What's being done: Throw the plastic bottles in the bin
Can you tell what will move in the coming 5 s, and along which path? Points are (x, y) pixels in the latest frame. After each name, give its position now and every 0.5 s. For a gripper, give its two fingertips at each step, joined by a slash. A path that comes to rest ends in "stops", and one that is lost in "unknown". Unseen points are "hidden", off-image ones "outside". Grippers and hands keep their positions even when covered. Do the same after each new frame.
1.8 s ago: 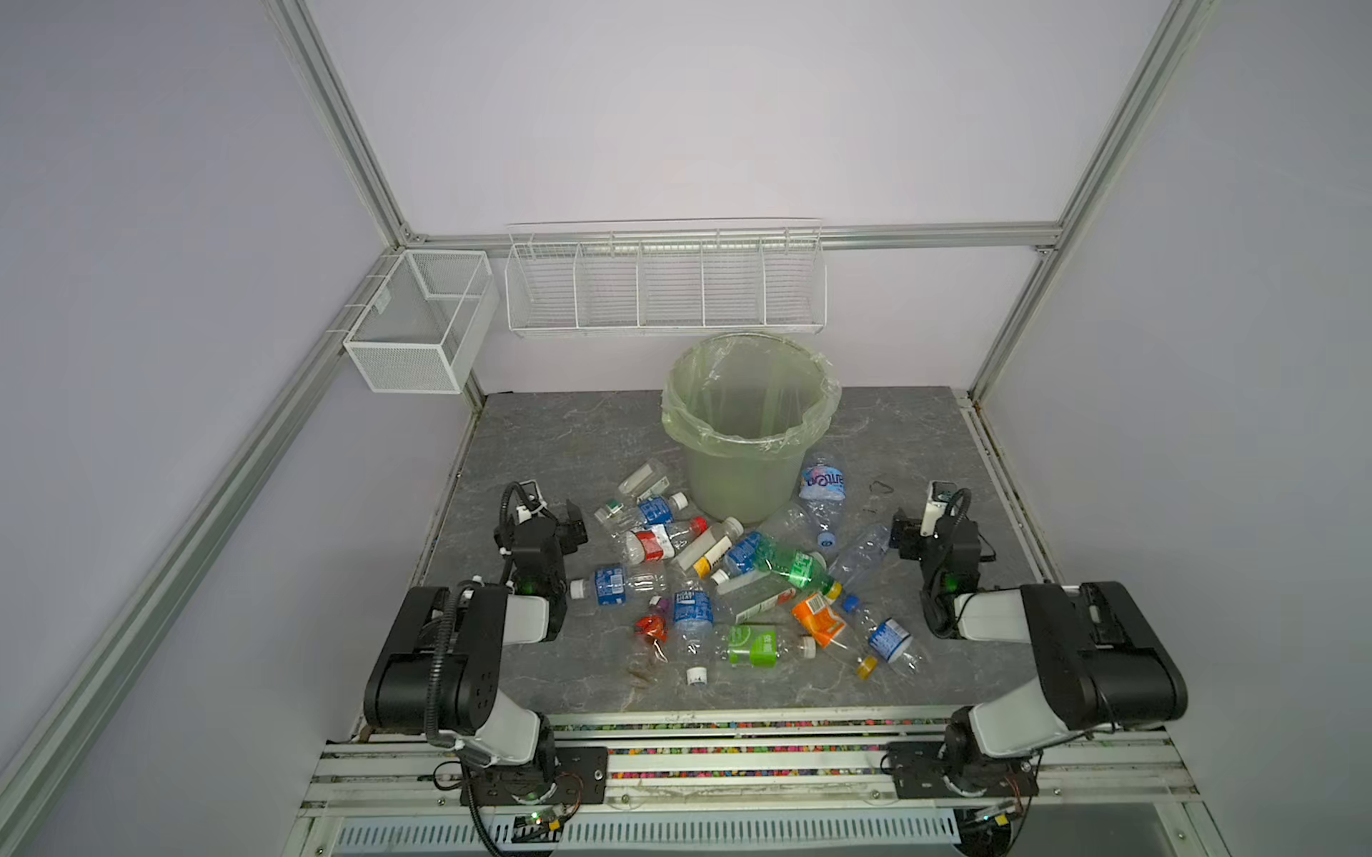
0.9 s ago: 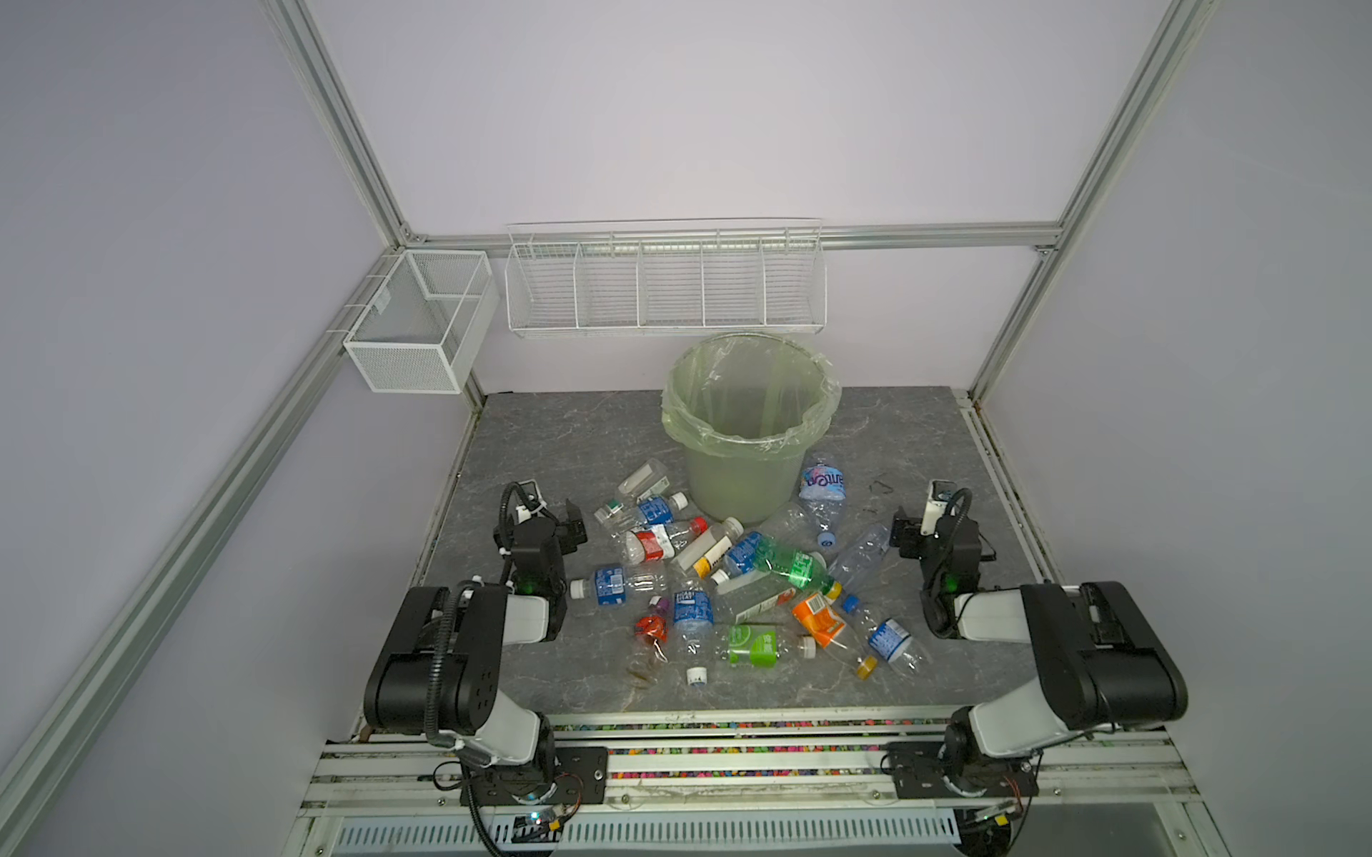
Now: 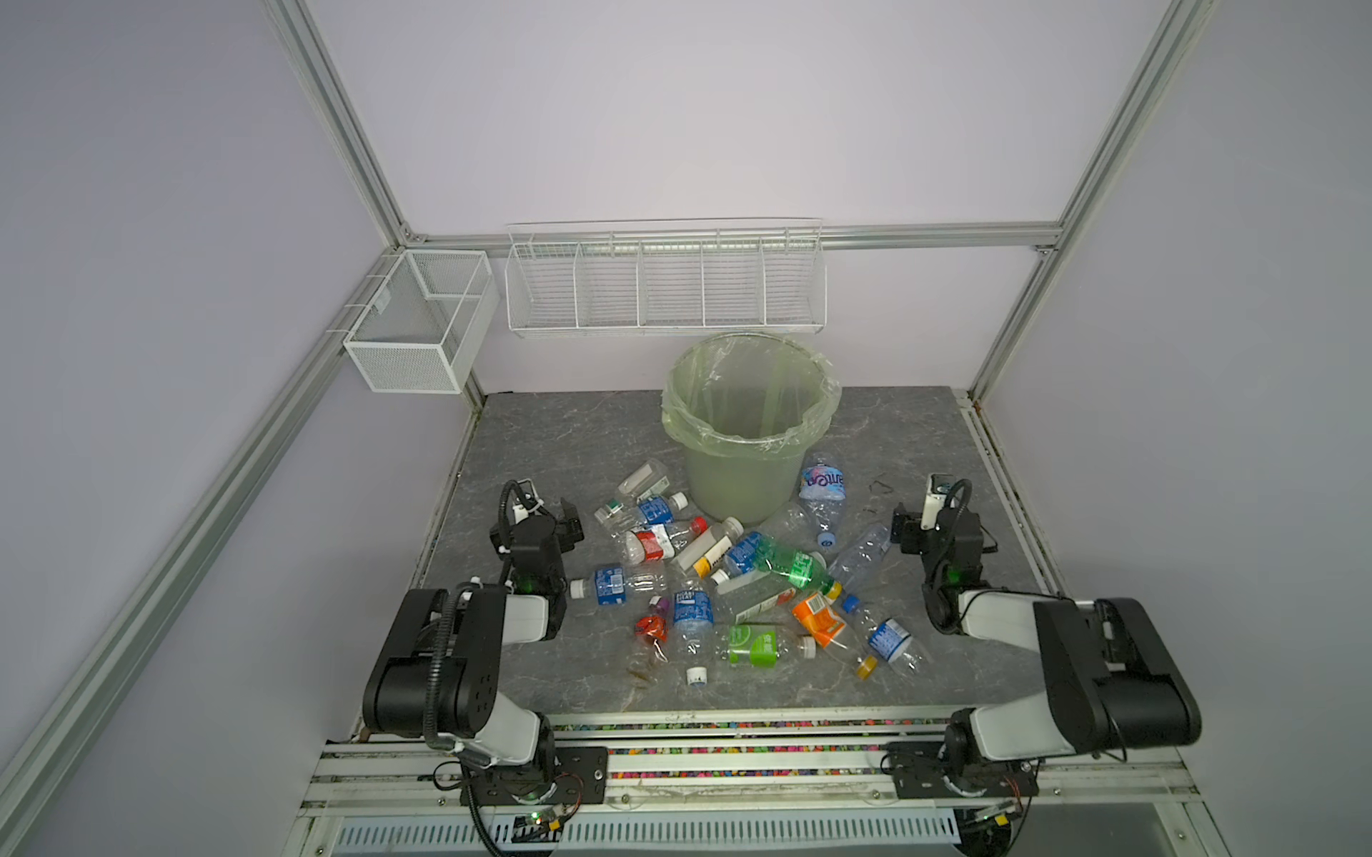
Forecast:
blue-capped water bottle: (885, 636) (885, 636) (885, 636) (885, 636) (885, 636) (888, 639) (892, 645) (903, 641) (920, 599) (917, 531) (872, 446)
left gripper: (564, 499)/(579, 525) (534, 418)/(557, 452) (592, 511)/(606, 541) (628, 547)/(635, 584) (635, 545)/(637, 592) (633, 543)/(633, 592) (628, 542)/(630, 591) (621, 546)/(623, 595) (620, 546)/(622, 596) (621, 553)/(623, 601) (624, 563)/(625, 609)
right gripper: (898, 508)/(894, 538) (920, 450)/(909, 484) (910, 526)/(901, 564) (884, 574)/(879, 615) (857, 586)/(856, 628) (861, 600)/(850, 630) (885, 613)/(860, 634) (907, 613)/(874, 627) (927, 573)/(897, 590) (908, 505)/(906, 539) (851, 421)/(869, 464)

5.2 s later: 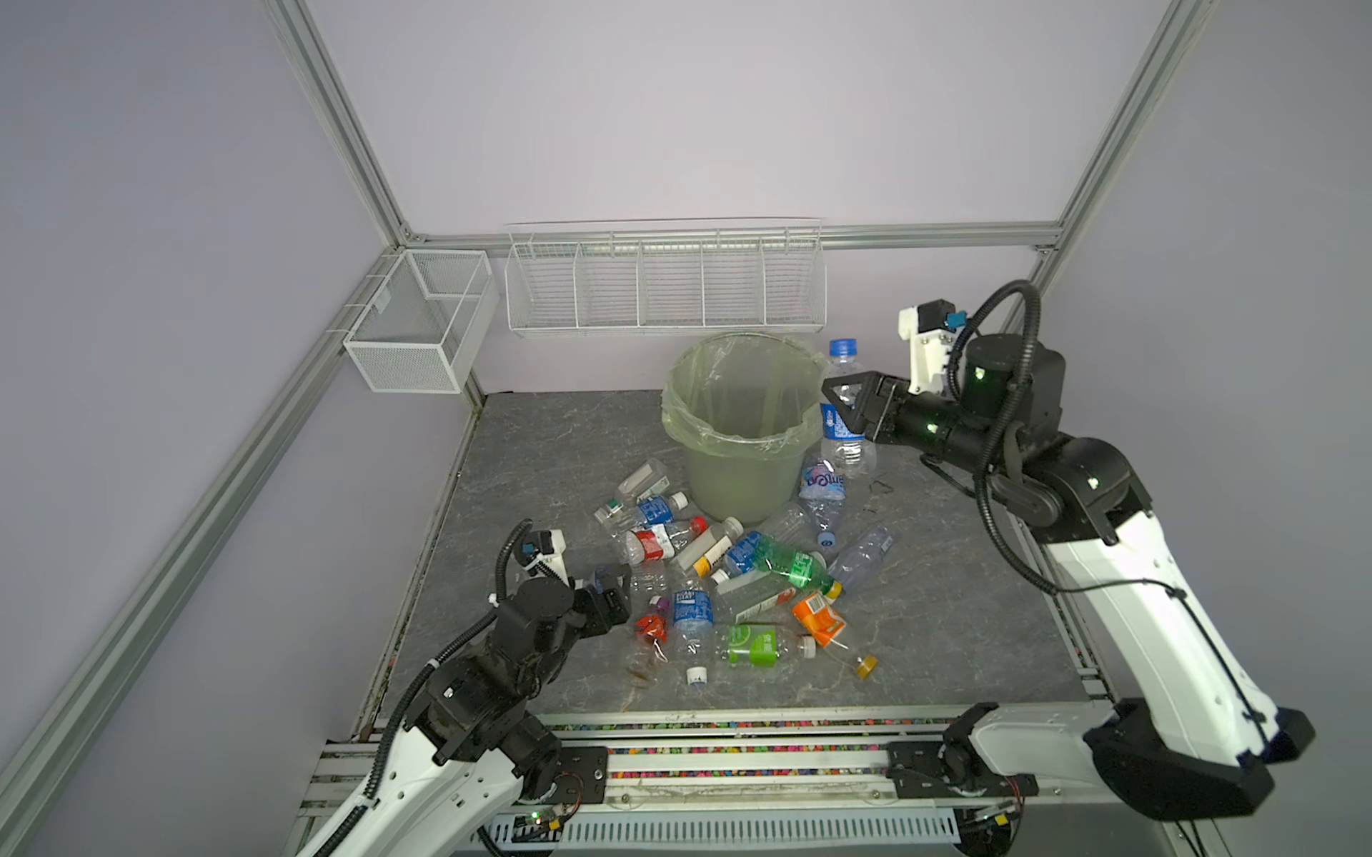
blue-capped water bottle: (847, 411) (777, 363) hidden hidden hidden hidden hidden hidden hidden hidden hidden
left gripper: (626, 568)/(626, 613) (624, 571)/(624, 616) (623, 568)/(623, 615) (627, 561)/(627, 607) (653, 575)/(651, 613) (718, 596)/(708, 633) (761, 580)/(742, 618) (779, 584)/(754, 621) (782, 586)/(756, 620) (780, 578)/(753, 607) (776, 554)/(753, 583)
right gripper: (825, 386)/(845, 428) (756, 330)/(771, 361) (769, 342)/(790, 375) (816, 420)/(839, 458) (850, 536)/(875, 576) (853, 575)/(881, 616) (855, 584)/(883, 625) stops

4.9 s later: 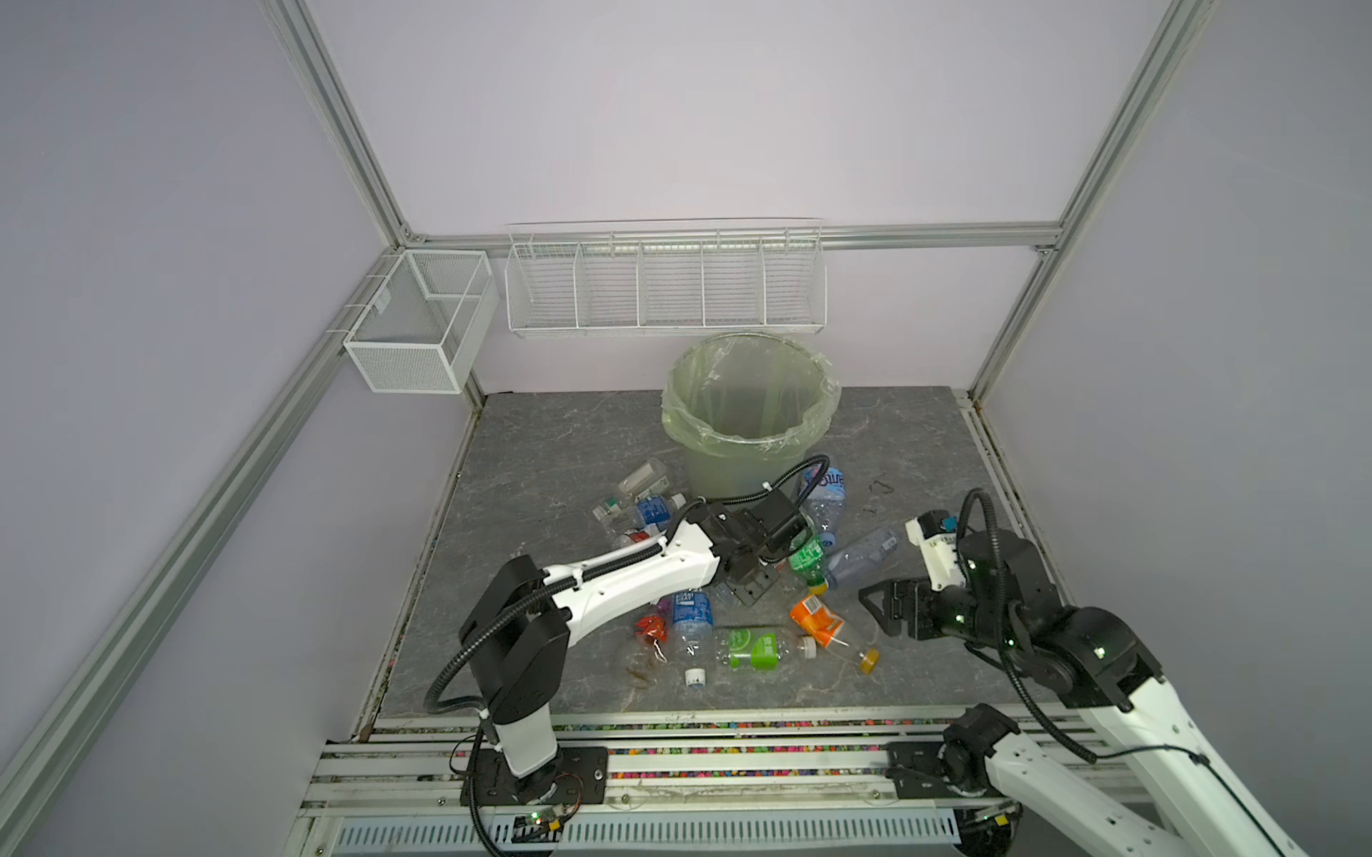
clear bottle with red and green label: (763, 574) (758, 557) (749, 517) (736, 445) (722, 351) (755, 402) (757, 428) stops
unlabelled clear bottle with white cap: (860, 555) (888, 566) (904, 572) (901, 572) (898, 570) (897, 571) (900, 573) (903, 578) stops
green bottle with yellow cap: (804, 553) (816, 569) (824, 578) stops
left gripper: (778, 557)/(755, 585) (769, 542)/(747, 574) (749, 515)/(738, 546) (715, 470)/(730, 491) (697, 392)/(727, 405) (732, 387)/(737, 429) (693, 456)/(689, 506) (650, 541)/(645, 588) (635, 585)/(631, 631) (624, 600)/(623, 646) (616, 605)/(619, 651)
right gripper: (860, 593)/(888, 634) (861, 593)/(889, 634) (862, 594)/(889, 635) (862, 597)/(888, 636) (862, 598)/(888, 636) (866, 595)/(894, 635) (875, 593)/(896, 632) (892, 574)/(895, 613) (894, 546)/(889, 584) (883, 541)/(894, 569) (872, 549)/(908, 565)

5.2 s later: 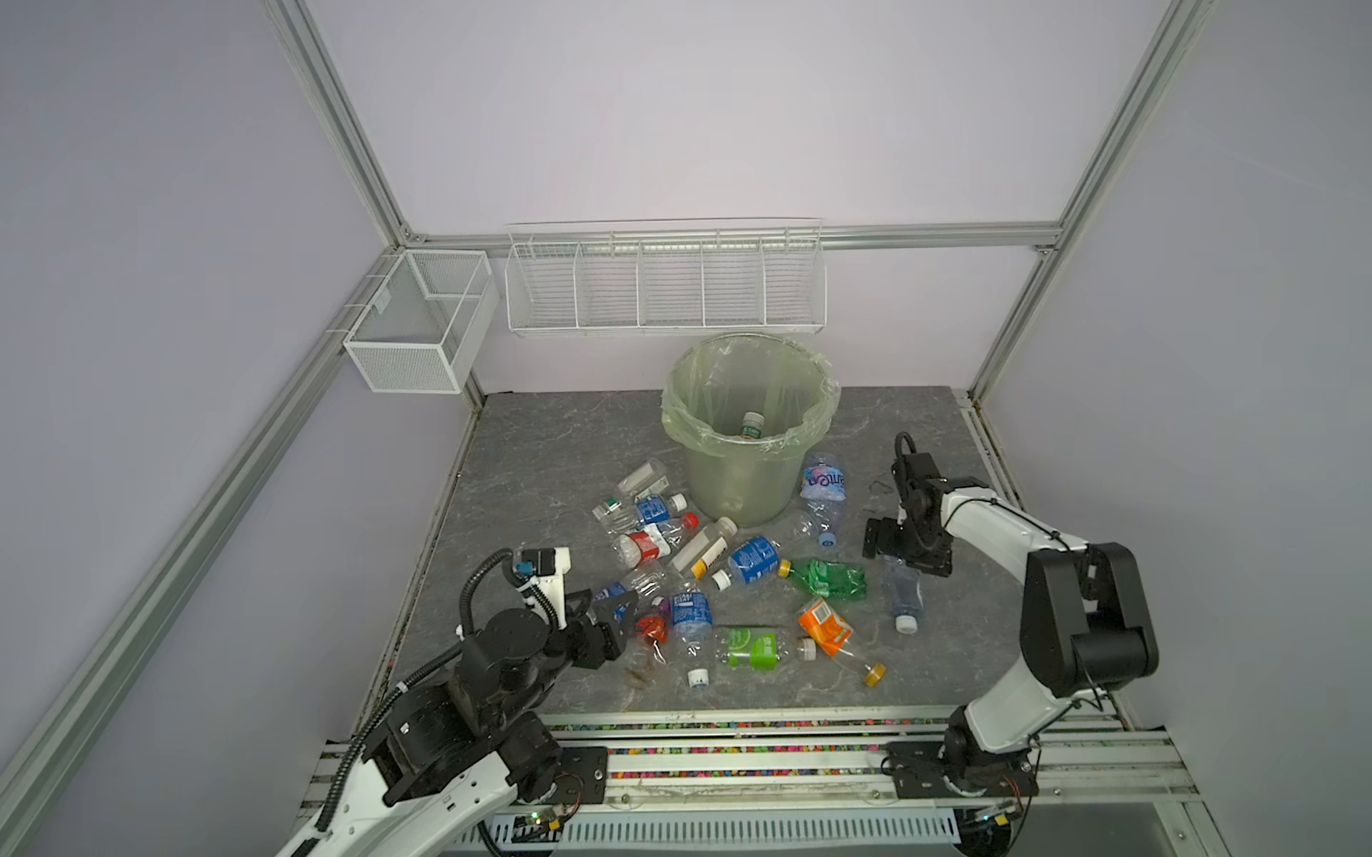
unlabelled clear bottle with white cap: (905, 585) (903, 585) (909, 572) (917, 527) (939, 493) (926, 446) (873, 423) (797, 418) (720, 414) hidden hidden
left gripper: (613, 606)/(617, 653) (613, 606)/(617, 653) (617, 604)/(622, 651) (628, 600)/(628, 647) (643, 591)/(635, 641) (650, 585)/(639, 636) (646, 585)/(637, 637) (639, 587)/(630, 638) (632, 589)/(624, 638) (656, 595)/(646, 640) (679, 601)/(669, 642)
right gripper: (868, 553)/(913, 563) (879, 563)/(917, 574) (892, 548)/(922, 559) (903, 510)/(922, 551) (926, 480)/(954, 538) (913, 433)/(943, 495) (868, 405)/(897, 460) (811, 380)/(836, 426) (755, 356)/(776, 392) (811, 453)/(835, 495) (868, 550)/(893, 599)

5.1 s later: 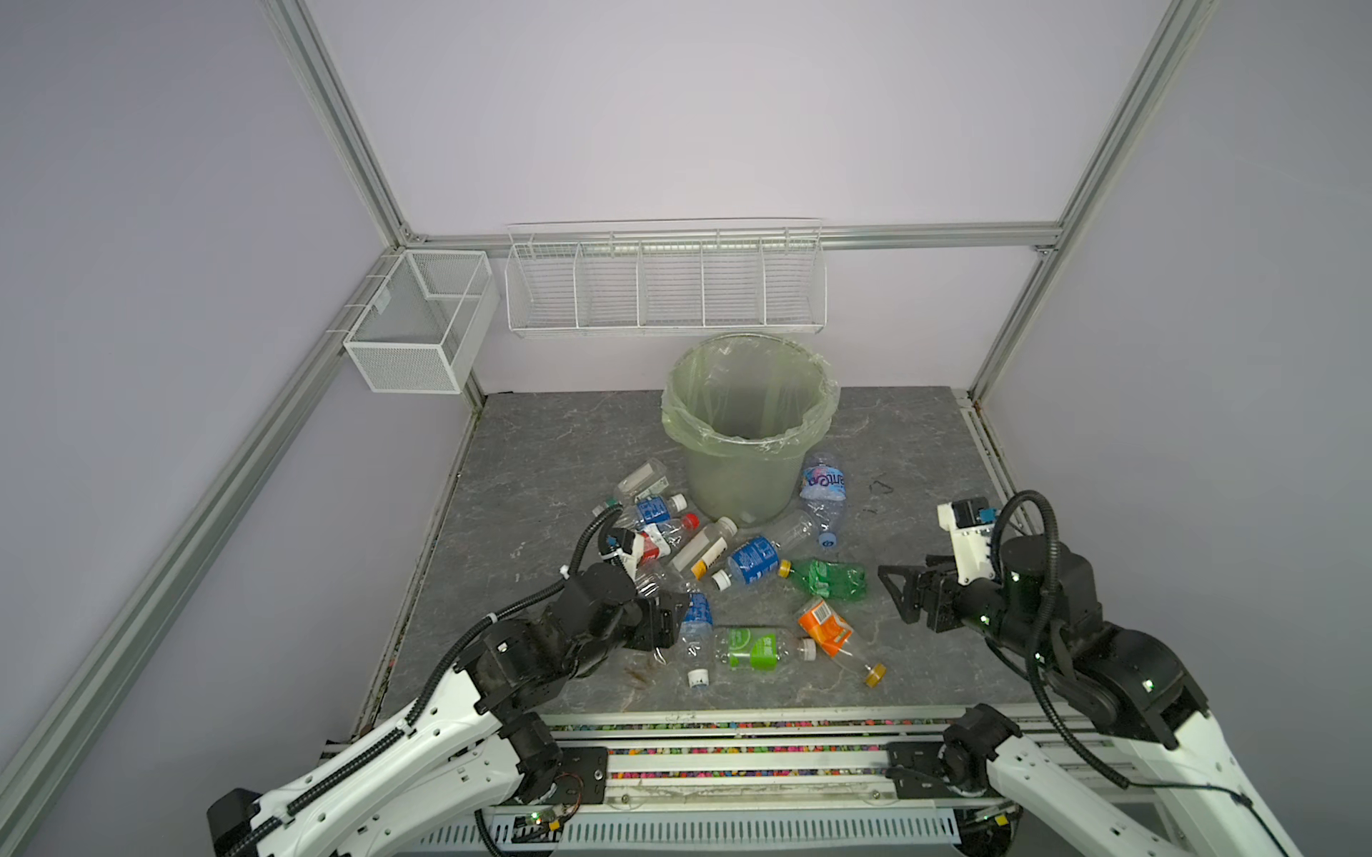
blue-label bottle with white cap: (692, 623) (692, 623) (692, 624) (693, 627) (699, 623) (702, 595) (699, 536) (696, 465) (719, 411) (749, 343) hidden
left gripper: (684, 602)/(673, 643) (710, 605)/(694, 639) (721, 611)/(691, 639) (716, 618)/(675, 644) (717, 616)/(681, 639) (719, 587)/(689, 607) (710, 533)/(702, 545) (693, 472)/(721, 473) (710, 414)/(750, 410) (742, 331)/(781, 321) (789, 368)/(790, 407)

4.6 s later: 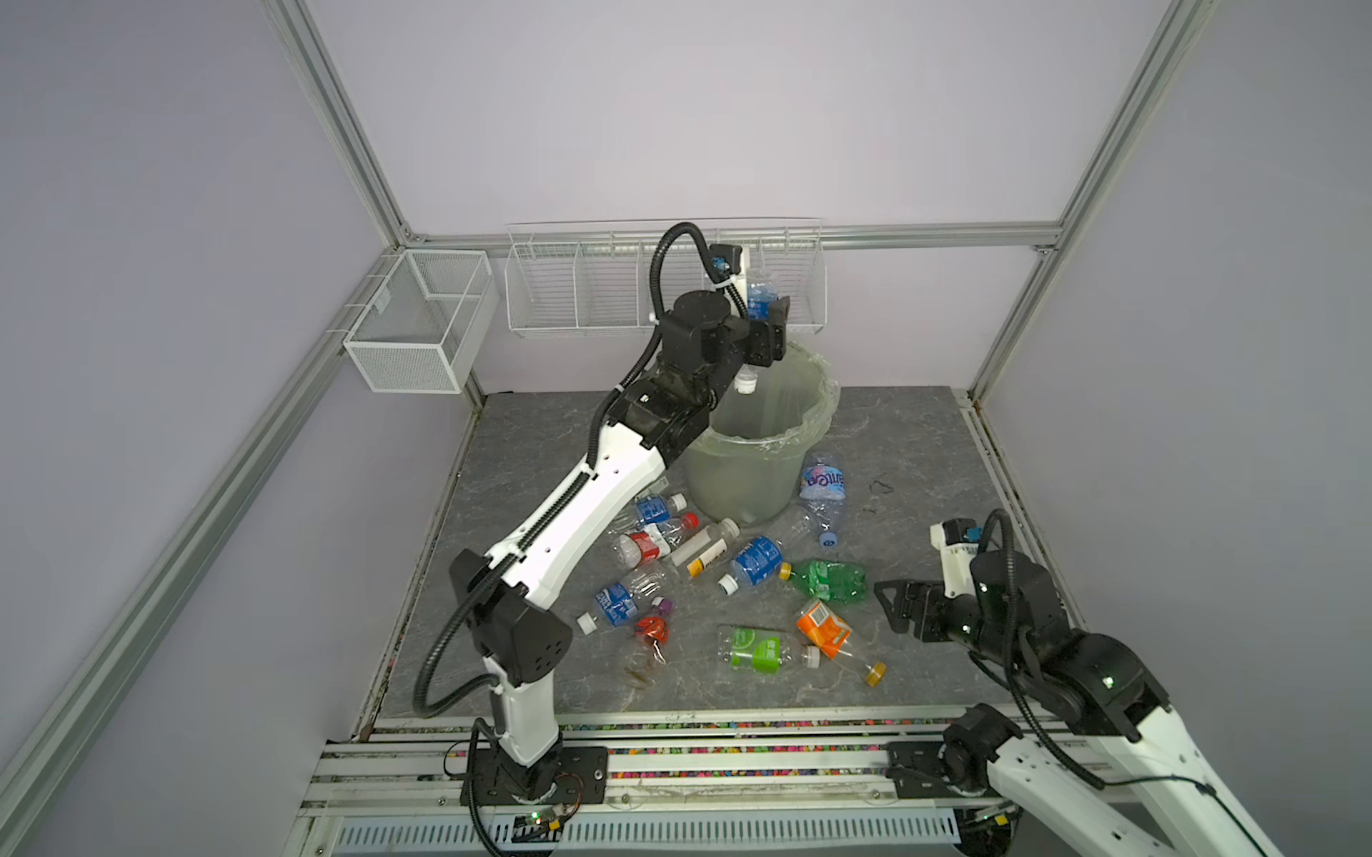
blue-label bottle with white cap: (755, 328) hidden (737, 428) stops
clear bottle with lime label: (765, 649) (765, 649) (765, 649) (765, 649) (765, 649) (765, 649) (765, 649) (766, 650) (767, 641) (767, 588) (845, 529)
left gripper: (748, 313)/(787, 302) (800, 381)/(791, 433) (705, 478)/(692, 538) (666, 548)/(656, 599) (637, 591)/(631, 638) (623, 602)/(622, 647) (617, 606)/(620, 649) (615, 606)/(619, 649) (614, 605)/(618, 649) (621, 601)/(623, 645) (641, 589)/(635, 638)
right gripper: (875, 587)/(898, 632) (875, 585)/(898, 632) (862, 593)/(883, 634) (803, 620)/(830, 652) (755, 642)/(786, 669) (730, 654)/(763, 679) (725, 659)/(759, 683) (727, 659)/(760, 682) (735, 644)/(766, 660) (754, 599)/(781, 586) (825, 546)/(862, 533)

